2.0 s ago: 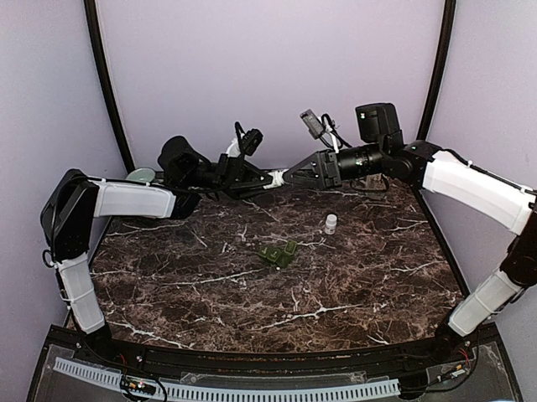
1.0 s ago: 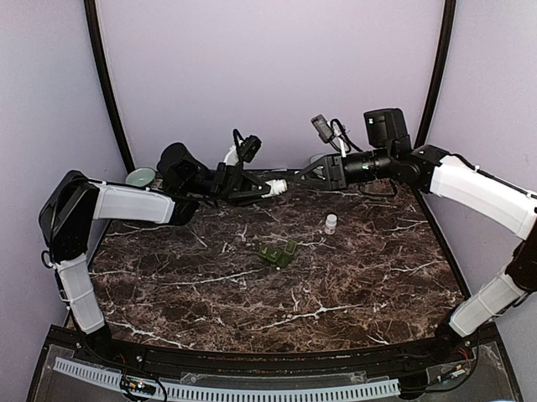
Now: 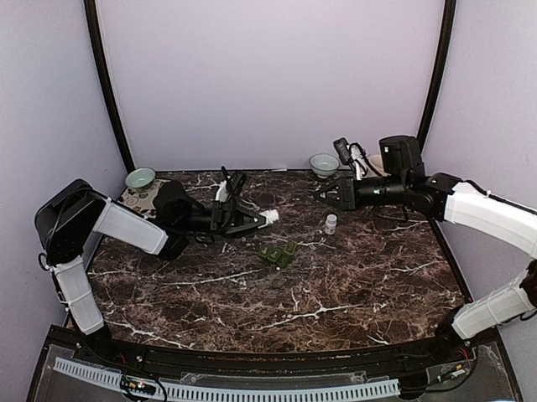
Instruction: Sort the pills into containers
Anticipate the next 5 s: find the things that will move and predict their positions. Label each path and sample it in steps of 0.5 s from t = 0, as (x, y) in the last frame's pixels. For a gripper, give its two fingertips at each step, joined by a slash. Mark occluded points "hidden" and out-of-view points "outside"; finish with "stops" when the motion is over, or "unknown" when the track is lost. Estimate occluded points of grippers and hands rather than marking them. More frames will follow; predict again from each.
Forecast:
white pill bottle: (267, 218) (267, 237) (269, 245) (272, 250) (274, 252) (276, 254) (276, 256) (276, 257) stops
small bottle cap: (318, 195) (324, 200) (327, 200) (330, 200) (332, 200) (334, 200) stops
robot's left gripper: (267, 223)/(264, 221) (267, 243)/(266, 241) (270, 253)/(270, 251) (271, 253)/(272, 251) (273, 258)/(275, 255) (275, 261)/(277, 258) (274, 263)/(277, 260) (275, 263)/(277, 259) (274, 264)/(277, 261) stops
robot's right gripper: (316, 195)/(320, 194) (322, 200)/(326, 200) (323, 199)/(328, 198) (325, 201)/(330, 201) (328, 202)/(332, 201) (330, 199)/(334, 199) stops

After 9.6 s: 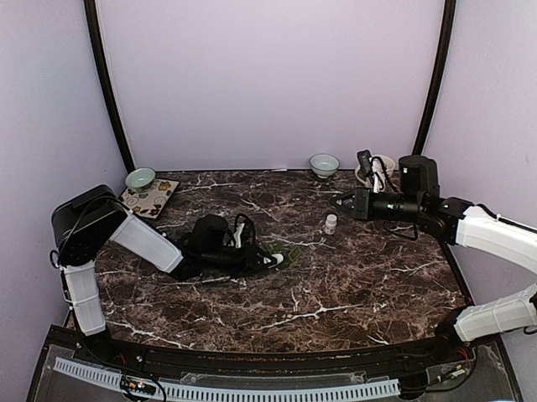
white pill bottle: (273, 260) (276, 247) (280, 234) (277, 201) (281, 197) (283, 195) stops
small bottle cap: (338, 202) (336, 198) (335, 194) (319, 198) (309, 195) (302, 192) (299, 189) stops
robot's left gripper: (271, 265)/(275, 262) (275, 255)/(278, 252) (279, 239)/(279, 237) (277, 207)/(274, 204) (282, 204)/(278, 200) (283, 203)/(279, 199) stops
robot's right gripper: (333, 200)/(337, 201) (331, 203)/(335, 203) (327, 196)/(330, 195) (316, 199)/(318, 199) (307, 197)/(309, 197) (300, 192)/(302, 192) (297, 191)/(299, 191) stops

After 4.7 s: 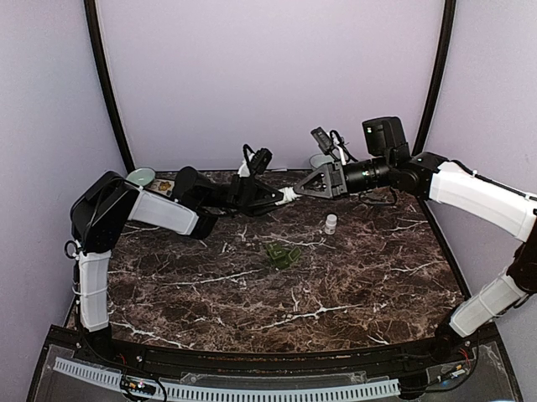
white pill bottle: (286, 195) (287, 193) (287, 190) (288, 182) (289, 177) (291, 172) (291, 172) (291, 175) (294, 174) (295, 162) (298, 164)
small bottle cap: (298, 190) (298, 187) (299, 184) (300, 176) (302, 172) (304, 168) (304, 168) (303, 170) (304, 168) (303, 153) (304, 153)
robot's left gripper: (287, 203)/(282, 199) (287, 202)/(283, 197) (289, 198)/(284, 193) (290, 190)/(285, 184) (292, 187)/(287, 181) (294, 184)/(289, 177) (295, 180)/(290, 174) (295, 184)/(290, 179) (299, 185)/(295, 183) (301, 170)/(299, 169) (304, 172)/(307, 174)
robot's right gripper: (295, 190)/(297, 191) (295, 190)/(297, 190) (295, 186)/(297, 187) (296, 178)/(298, 178) (299, 176)/(301, 176) (300, 173)/(303, 172) (301, 169)/(303, 168) (298, 172)/(300, 172) (298, 171)/(301, 173) (297, 154)/(301, 157) (298, 154)/(302, 158)

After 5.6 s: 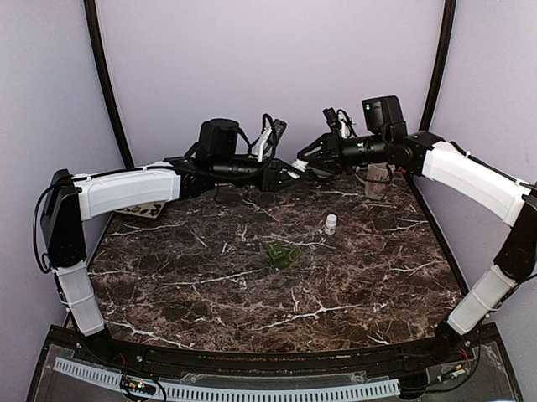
white pill bottle: (298, 168) (305, 170) (304, 169) (294, 164) (292, 166) (290, 164) (285, 164) (285, 168) stops
small bottle cap: (302, 157) hidden hidden hidden hidden (308, 173) (313, 163) (309, 165) (305, 159) (299, 160) (296, 163)
robot's left gripper: (302, 176)/(306, 178) (310, 180)/(314, 183) (306, 178)/(309, 181) (297, 174)/(301, 177) (295, 175)/(299, 178) (292, 174)/(295, 176) (288, 178)/(288, 178) (288, 183)/(286, 183) (289, 186)/(288, 185) stops
robot's right gripper: (297, 158)/(302, 162) (289, 165)/(295, 171) (292, 166)/(298, 172) (294, 168)/(302, 175) (294, 169)/(302, 176) (305, 173)/(313, 177) (310, 163)/(318, 164) (305, 166)/(314, 166) (301, 160)/(309, 159) (295, 162)/(303, 160) (293, 165)/(301, 162)

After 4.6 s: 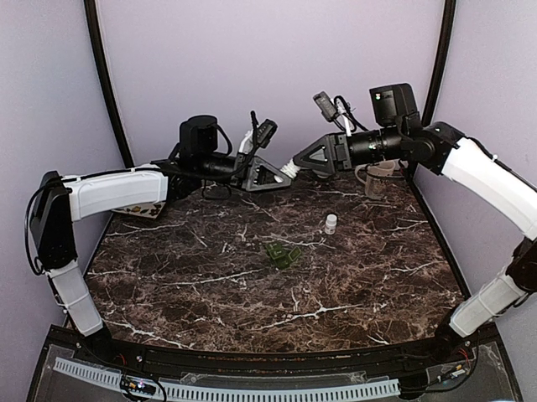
robot's left gripper: (291, 185)/(290, 184) (292, 185)/(290, 184) (292, 186)/(290, 184) (292, 186)/(290, 185) (292, 186)/(289, 185) (291, 187)/(288, 185) (290, 185)/(288, 183) (290, 181)/(288, 180) (291, 182)/(288, 181) (292, 179)/(290, 178) (293, 174)/(293, 175)

